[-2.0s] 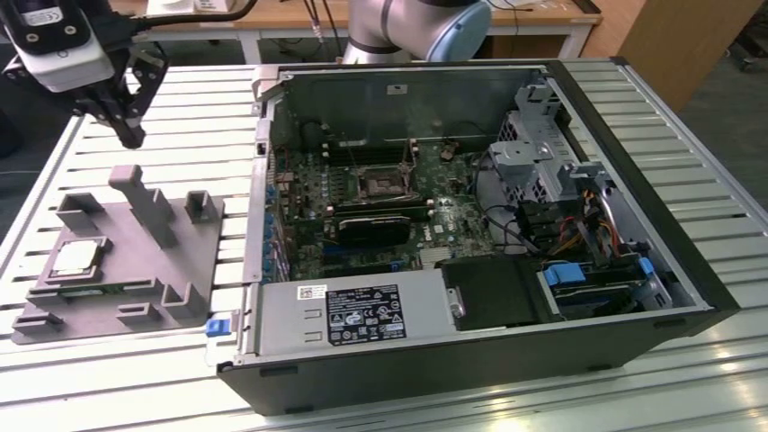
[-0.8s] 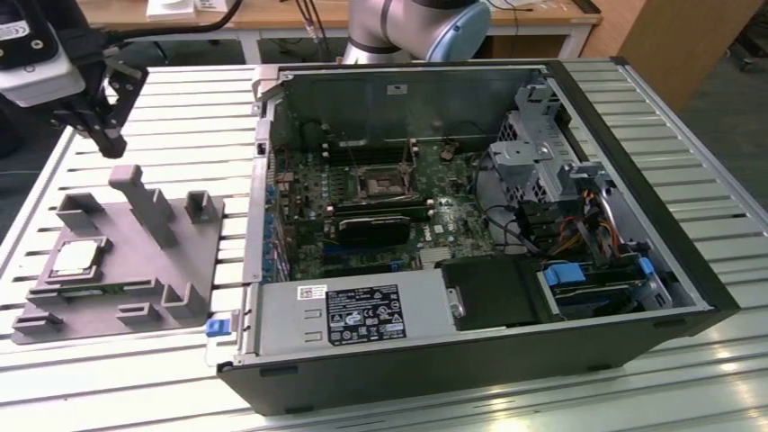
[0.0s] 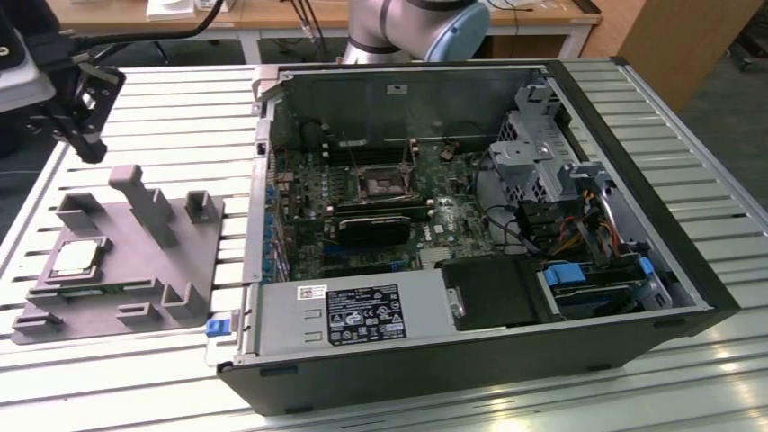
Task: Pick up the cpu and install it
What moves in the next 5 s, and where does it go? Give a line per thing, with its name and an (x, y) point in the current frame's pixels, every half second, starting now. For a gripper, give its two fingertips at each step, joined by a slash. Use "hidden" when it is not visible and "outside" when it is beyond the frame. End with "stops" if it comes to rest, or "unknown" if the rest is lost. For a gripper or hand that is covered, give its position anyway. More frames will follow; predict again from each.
black robot gripper: (89, 162)/(98, 161) (72, 167)/(82, 166) (55, 171)/(66, 170) (42, 175)/(53, 174) outside outside outside (0, 185)/(2, 182) (0, 187)/(4, 184) (0, 191)/(7, 188) (0, 196)/(11, 192)

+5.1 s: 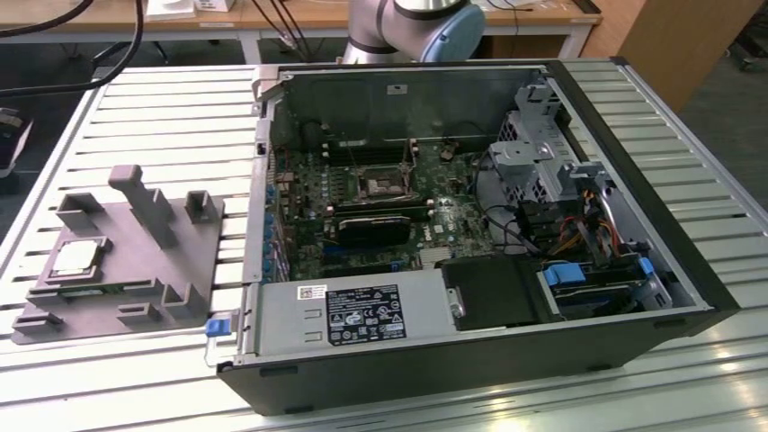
black robot gripper: (0, 197)/(12, 193) (0, 201)/(21, 198) (0, 205)/(30, 202) (0, 210)/(39, 207) (0, 214)/(49, 211) (0, 217)/(53, 215) (0, 221)/(57, 218) (0, 223)/(60, 220) (0, 225)/(61, 223) stops

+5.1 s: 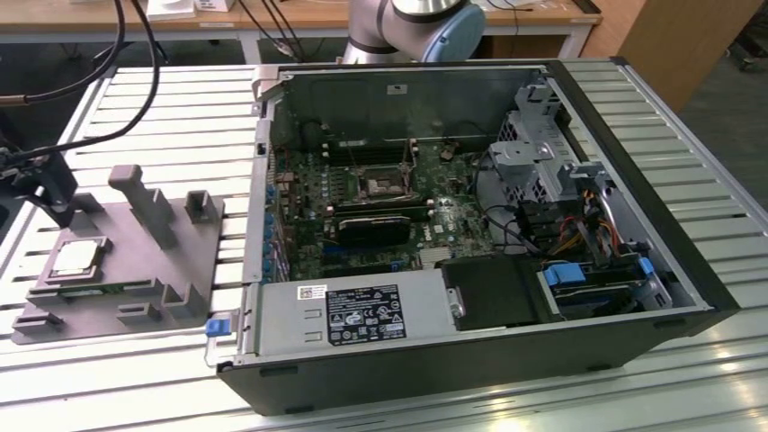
black robot gripper: (0, 228)/(65, 226) (0, 229)/(66, 227) (0, 230)/(67, 229) (0, 230)/(67, 229) (1, 231)/(68, 230) (3, 233)/(70, 232) (5, 235)/(72, 233) (8, 237)/(74, 236) (11, 241)/(77, 240) (14, 246)/(80, 245) (16, 250)/(84, 248)

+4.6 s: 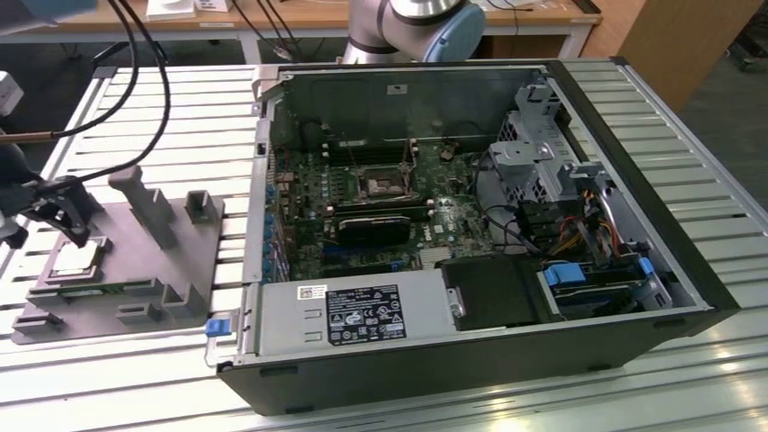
black robot gripper: (16, 247)/(82, 246) (16, 251)/(85, 249) (18, 254)/(88, 251) (22, 257)/(92, 253) (26, 260)/(96, 256) (31, 262)/(98, 259) (36, 264)/(98, 261) (40, 265)/(98, 261) (44, 265)/(97, 262) stops

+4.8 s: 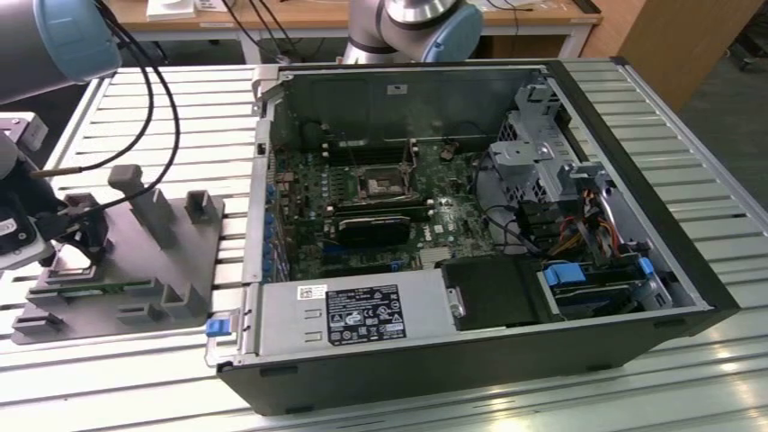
silver square CPU: (76, 256) (76, 256) (74, 254) (69, 251) (65, 248) (64, 247) (62, 246) (61, 244) (59, 243) stops
black robot gripper: (48, 266)/(97, 263) (49, 266)/(96, 263) (49, 265)/(95, 262) (45, 262)/(92, 258) (42, 259)/(89, 255) (40, 258)/(88, 255) (40, 257)/(88, 253) (37, 255)/(86, 252) (35, 254)/(84, 251) stops

